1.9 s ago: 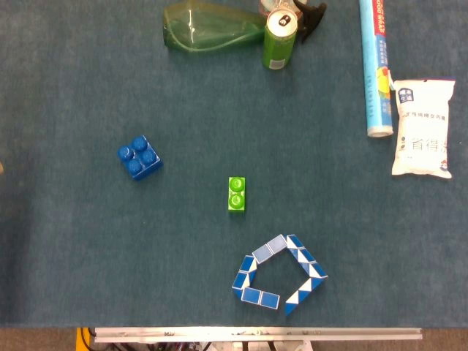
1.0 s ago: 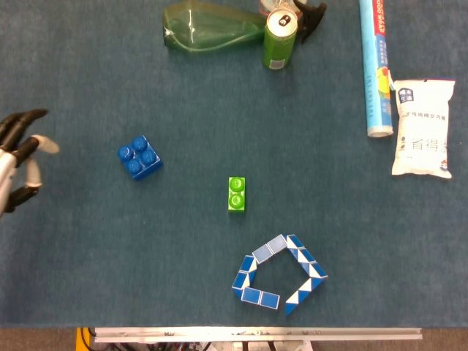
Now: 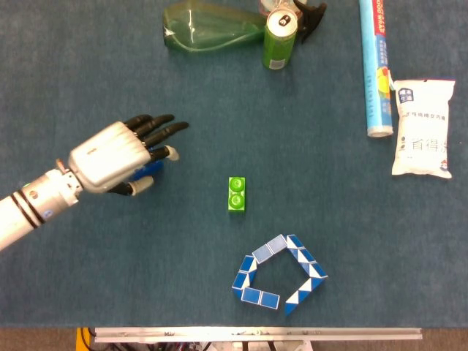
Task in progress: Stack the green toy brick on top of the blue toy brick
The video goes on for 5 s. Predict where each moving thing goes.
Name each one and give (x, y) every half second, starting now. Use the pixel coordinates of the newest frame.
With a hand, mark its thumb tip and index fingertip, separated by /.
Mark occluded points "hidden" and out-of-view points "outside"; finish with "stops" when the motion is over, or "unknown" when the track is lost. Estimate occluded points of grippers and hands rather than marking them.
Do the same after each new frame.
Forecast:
green toy brick: (236, 195) (236, 195) (236, 195) (236, 195) (236, 195) (236, 195) (235, 195) (231, 195) (227, 196) (223, 197) (222, 198)
five-fingered robot hand: (152, 179)/(176, 159) (168, 203)/(205, 178) (184, 200)/(224, 179) (199, 204)/(241, 187) (211, 209)/(253, 195) (215, 210)/(255, 197) (215, 208)/(252, 196) (214, 205)/(244, 193) (213, 203)/(237, 192) (211, 204)/(232, 191) (213, 207)/(231, 194)

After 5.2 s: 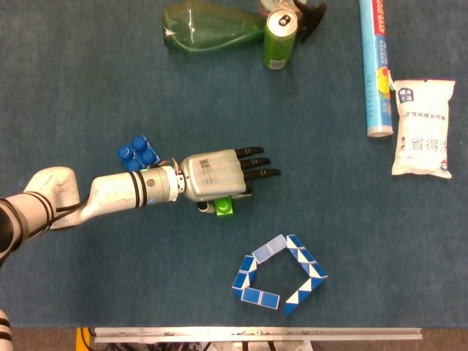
green toy brick: (222, 199) (217, 203) (216, 199) (197, 181) (176, 176) (151, 174) (134, 165) (113, 146) (103, 143) (118, 146) (121, 138)
five-fingered robot hand: (216, 209)/(232, 197) (214, 214)/(227, 199) (212, 211)/(226, 195) (194, 194)/(208, 176) (174, 188)/(188, 170) (149, 186)/(163, 167) (133, 178)/(145, 156) (116, 160)/(123, 137) (109, 156)/(108, 130) (128, 157)/(119, 133) (135, 147)/(119, 127)

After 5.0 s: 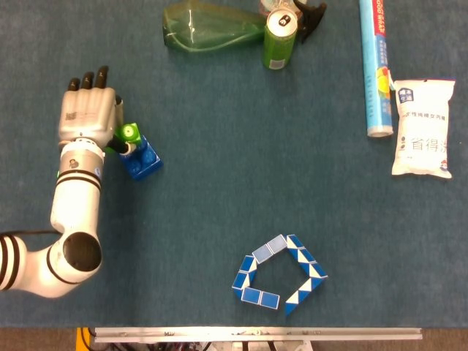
green toy brick: (121, 138) (120, 137) (124, 138) (123, 141) (126, 143) (128, 145) (129, 148) (129, 151) stops
five-fingered robot hand: (135, 147)/(119, 127) (132, 144)/(114, 125) (136, 144)/(117, 126) (136, 147)/(117, 130) (138, 148)/(119, 131) (139, 151)/(121, 134) (140, 154)/(122, 137) (140, 156)/(122, 139) (140, 159)/(123, 143) (143, 162)/(125, 145) (140, 159)/(132, 133)

